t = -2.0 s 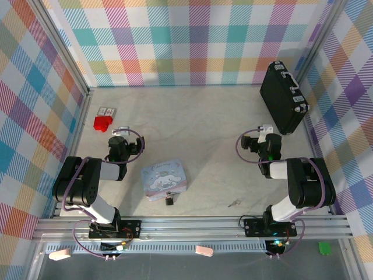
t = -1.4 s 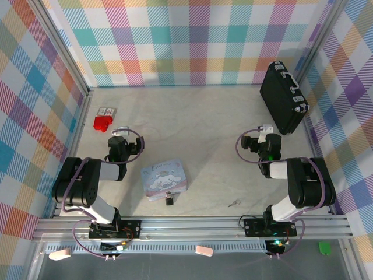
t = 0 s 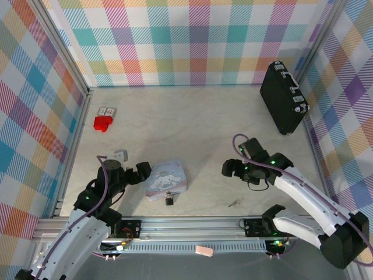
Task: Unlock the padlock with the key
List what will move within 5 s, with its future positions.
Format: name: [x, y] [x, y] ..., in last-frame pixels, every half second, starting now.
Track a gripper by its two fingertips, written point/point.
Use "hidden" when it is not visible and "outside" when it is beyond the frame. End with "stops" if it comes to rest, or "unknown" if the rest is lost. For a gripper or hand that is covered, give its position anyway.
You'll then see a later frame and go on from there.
small silver key: [234, 204] [234, 204] [234, 204] [234, 204] [235, 204] [235, 204] [235, 204] [235, 205] [232, 200] [227, 187] [206, 154]
robot's left gripper: [129, 168]/[147, 164] [132, 167]/[149, 166] [132, 167]/[149, 166] [132, 167]/[149, 166] [132, 167]/[149, 166] [132, 167]/[149, 166] [132, 167]/[149, 166] [132, 167]/[149, 166] [132, 167]/[149, 166] [134, 168]/[151, 165] [148, 161]/[161, 149]
robot's right gripper: [226, 171]/[244, 176] [234, 194]/[245, 199] [237, 198]/[242, 201] [236, 200]/[241, 204] [240, 202]/[246, 206] [236, 202]/[242, 206] [238, 203]/[244, 207] [237, 203]/[242, 208] [237, 203]/[239, 204] [232, 188]/[232, 188] [210, 154]/[210, 154]

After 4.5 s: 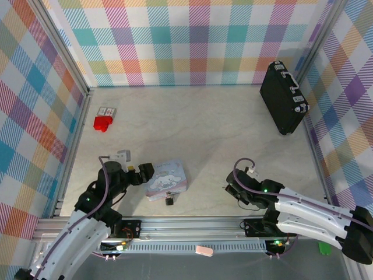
small silver key: [227, 187] [206, 154] [184, 145] [179, 147] [173, 148] [170, 150] [169, 151] [170, 153] [170, 152] [171, 149] [171, 149]
robot's left gripper: [134, 168]/[151, 165] [148, 161]/[161, 149] [164, 155]/[170, 143] [168, 153]/[172, 144] [168, 152]/[171, 144] [168, 151]/[170, 145] [166, 149]/[168, 144] [165, 149]/[167, 146] [164, 150]/[168, 144] [169, 153]/[173, 145] [170, 151]/[172, 146]
robot's right gripper: [231, 187]/[231, 187] [209, 154]/[209, 154] [188, 145]/[188, 145] [177, 149]/[177, 149] [175, 148]/[175, 148] [172, 148]/[172, 148] [172, 151]/[172, 151] [172, 153]/[172, 153] [174, 151]/[174, 151] stops

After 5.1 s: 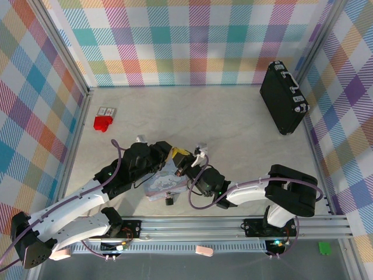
small silver key: [171, 149] [171, 152] [171, 154] [170, 155] [169, 155] [168, 154] [167, 148] [176, 144] [181, 149] [186, 153] [188, 155]
robot's left gripper: [170, 151]/[171, 146] [168, 149]/[169, 146] [167, 148]/[167, 147] [167, 150]/[168, 148] [167, 150]/[167, 149] [167, 150]/[167, 149] [164, 140]/[164, 140] [175, 135]/[176, 135] [183, 141]/[183, 141] [188, 145]/[188, 145] [190, 148]/[190, 148]
robot's right gripper: [175, 149]/[175, 149] [174, 153]/[174, 153] [173, 153]/[174, 153] [173, 154]/[174, 154] [173, 155]/[173, 155] [171, 156]/[176, 155] [192, 141]/[198, 143] [185, 152]/[189, 152] [186, 157]/[189, 153] [185, 162]/[187, 158] [187, 160]/[188, 157]

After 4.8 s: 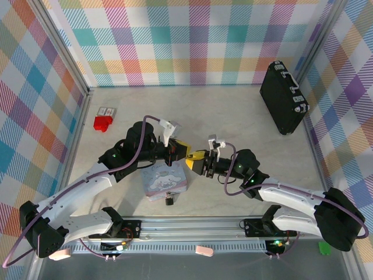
small silver key: [188, 155] [188, 155] [188, 156] [193, 155] [202, 160] [207, 164] [207, 166] stops
small black padlock: [169, 199] [169, 199] [169, 199] [169, 199] [169, 199] [169, 199] [169, 199] [169, 196] [170, 188] [171, 178] [172, 168]
light blue cartoon tin box: [164, 180] [164, 180] [164, 180] [164, 180] [164, 180] [164, 180] [164, 180] [165, 175] [165, 167] [166, 158] [167, 149]
robot's left gripper: [190, 147]/[190, 148] [191, 149]/[191, 149] [191, 149]/[191, 149] [174, 138]/[183, 142] [140, 159]/[155, 158] [135, 189]/[158, 194] [139, 197]/[160, 201] [143, 192]/[159, 195] [146, 183]/[160, 184] [150, 164]/[163, 165] [145, 164]/[160, 163]
robot's right gripper: [187, 160]/[188, 156] [186, 160]/[187, 158] [186, 159]/[186, 159] [192, 155]/[192, 155] [207, 164]/[207, 164] [209, 165]/[209, 165] [209, 167]/[209, 167] stops

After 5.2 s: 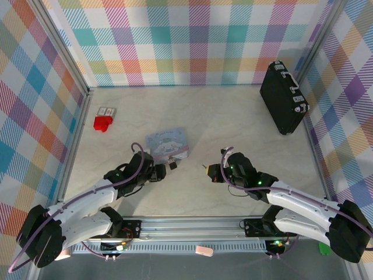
small silver key: [206, 168] [205, 167] [203, 167] [203, 167] [203, 166] [201, 167] [199, 169] [197, 171] [195, 172] [194, 172] [192, 173]
robot's left gripper: [148, 170]/[162, 169] [159, 167]/[171, 166] [163, 166]/[174, 165] [166, 164]/[174, 163] [169, 163]/[175, 162] [170, 162]/[174, 162] [170, 163]/[172, 163] [170, 164]/[171, 164] [174, 165]/[175, 164] [178, 165]/[178, 165] [179, 165]/[180, 164]
robot's right gripper: [208, 169]/[208, 169] [206, 170]/[206, 170] [205, 168]/[205, 168] [204, 168]/[205, 168] [205, 168]/[205, 168] [203, 169]/[203, 169] [201, 172]/[201, 172] [199, 173]/[199, 173] [197, 172]/[197, 172] [197, 172]/[197, 172] [193, 173]/[193, 173]

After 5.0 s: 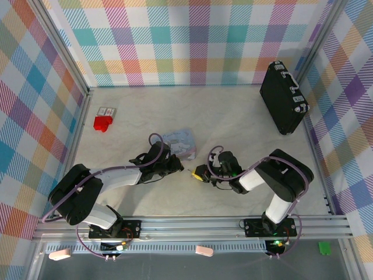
small silver key: [192, 173] [187, 171] [185, 171] [185, 171] [185, 172] [186, 172] [187, 170] [188, 169] [188, 167] stops
small black padlock: [179, 166] [178, 166] [177, 164] [178, 164] [179, 164] [180, 164] [180, 164] [181, 162] [181, 161] stops
robot's left gripper: [179, 165]/[180, 164] [178, 163]/[178, 163] [176, 162]/[177, 162] [176, 162]/[177, 162] [178, 163]/[178, 162] [178, 163]/[179, 162] [178, 161]/[179, 161] [179, 160]/[179, 160] stops

